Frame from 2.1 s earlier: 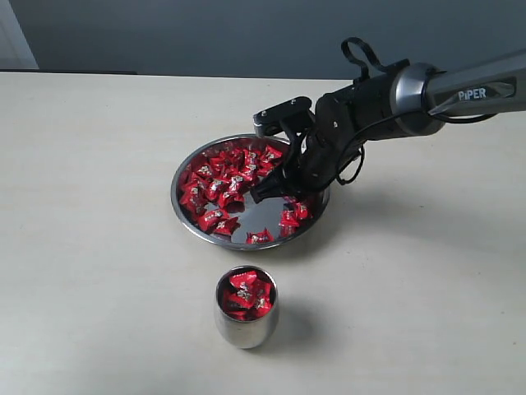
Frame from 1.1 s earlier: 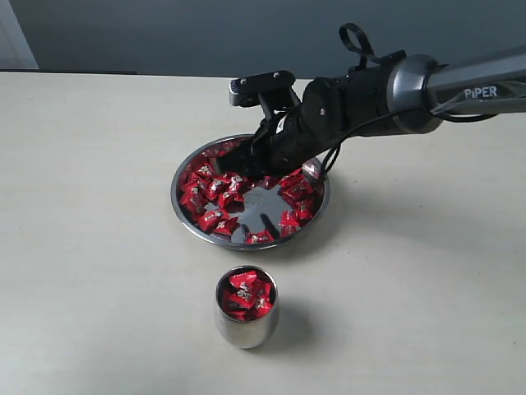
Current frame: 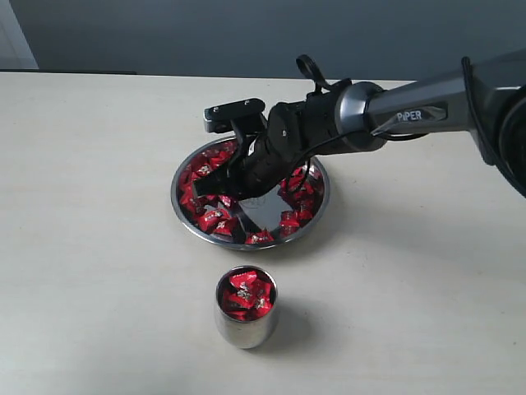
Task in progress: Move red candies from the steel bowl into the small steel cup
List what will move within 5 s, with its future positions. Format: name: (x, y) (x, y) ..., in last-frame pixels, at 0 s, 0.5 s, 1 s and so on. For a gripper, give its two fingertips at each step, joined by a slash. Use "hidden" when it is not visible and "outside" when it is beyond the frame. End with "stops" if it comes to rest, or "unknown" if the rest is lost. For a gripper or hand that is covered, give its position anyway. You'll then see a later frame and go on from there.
red wrapped candy: (228, 199) hidden (260, 216) hidden hidden (254, 305) stops
robot's right gripper: (228, 194)/(231, 193) (231, 164)/(234, 164) (256, 212)/(259, 210) (238, 278)/(241, 276) (227, 297)/(243, 282) (215, 200)/(233, 189) (187, 202)/(209, 189) (214, 208)/(235, 199) (208, 212)/(230, 206) (203, 220)/(225, 213) (211, 217)/(219, 214)

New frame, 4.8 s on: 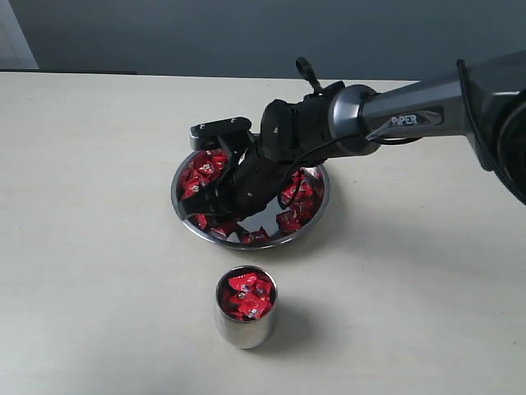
red wrapped candy: (224, 228) (236, 192) (251, 208) (263, 221) (260, 223) hidden hidden hidden hidden hidden (236, 295)
red wrapped candy: (208, 220) (217, 195) (229, 205) (230, 222) (229, 225) (230, 223) (230, 223) (230, 223) (230, 223) (230, 223) hidden
robot's right gripper: (205, 223)/(226, 217) (208, 191)/(208, 191) (229, 185)/(230, 185) (245, 220)/(268, 204) (249, 230)/(270, 215) (235, 181)/(249, 174) (229, 273)/(244, 260) (228, 292)/(244, 278) (228, 299)/(247, 282) (221, 308)/(247, 284) (204, 210)/(231, 194)

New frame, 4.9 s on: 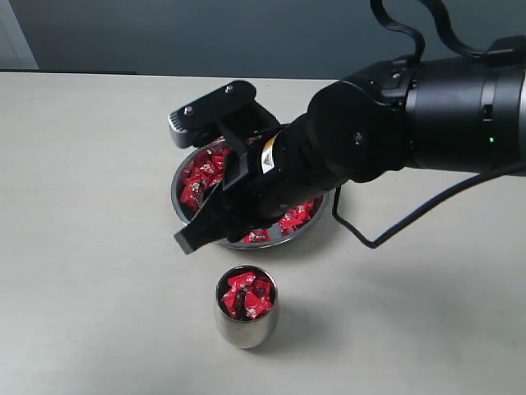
red wrapped candy: hidden (230, 225) (230, 225) (230, 227) (230, 226) (229, 225) (228, 225) (226, 217) (243, 210) hidden hidden
robot's right gripper: (200, 230)/(228, 211) (211, 210)/(236, 199) (204, 220)/(228, 208) (207, 222)/(230, 210) (223, 213)/(246, 203) (220, 213)/(244, 206) (220, 224)/(244, 218) (229, 215)/(231, 215) (228, 177)/(229, 177) (274, 254)/(275, 253) (254, 265)/(255, 265)

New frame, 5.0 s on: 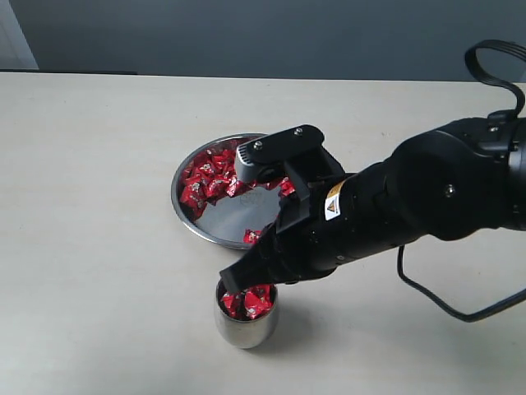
red wrapped candy: hidden (241, 261) hidden hidden hidden hidden (236, 287) stops
robot's right gripper: (254, 265)/(255, 265) (247, 288)/(248, 288) (241, 294)/(242, 293) (231, 302)/(250, 290) (228, 255)/(248, 240) (251, 163)/(270, 156) (220, 166)/(247, 153) (220, 190)/(247, 176) (226, 195)/(252, 182) (212, 180)/(238, 170) (228, 183)/(254, 176)

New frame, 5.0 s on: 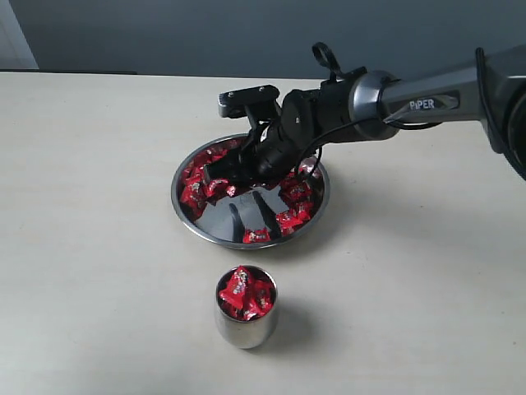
red wrapped candy: (235, 185) (231, 185) (234, 176) (239, 163) (243, 151) (256, 224) (266, 281) hidden hidden hidden (262, 288)
robot's right gripper: (228, 183)/(254, 176) (233, 184)/(247, 181) (239, 181)/(240, 180) (235, 165)/(236, 165) (247, 139)/(248, 139) (276, 211)/(278, 210) (271, 258)/(273, 258) (267, 273)/(268, 272) (258, 277)/(268, 271) (255, 279)/(270, 269) (242, 246)/(257, 235)

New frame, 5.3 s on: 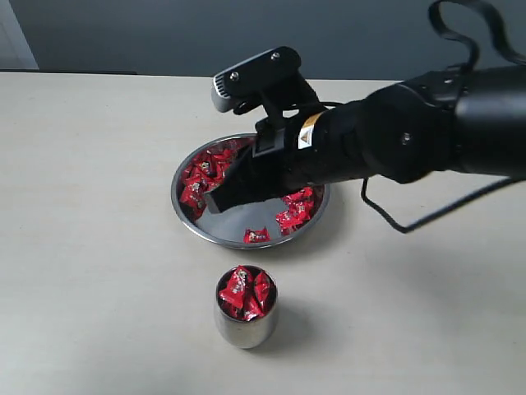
red wrapped candy: hidden (215, 196) (215, 196) hidden hidden hidden hidden hidden hidden hidden (240, 303)
robot's right gripper: (226, 179)/(241, 170) (190, 190)/(216, 177) (201, 198)/(226, 188) (212, 195)/(212, 195) (258, 220)/(258, 220) (254, 268)/(254, 268) (251, 289)/(251, 289) (237, 294)/(237, 294) (239, 303)/(239, 303) (228, 310)/(250, 295) (223, 259)/(246, 245)

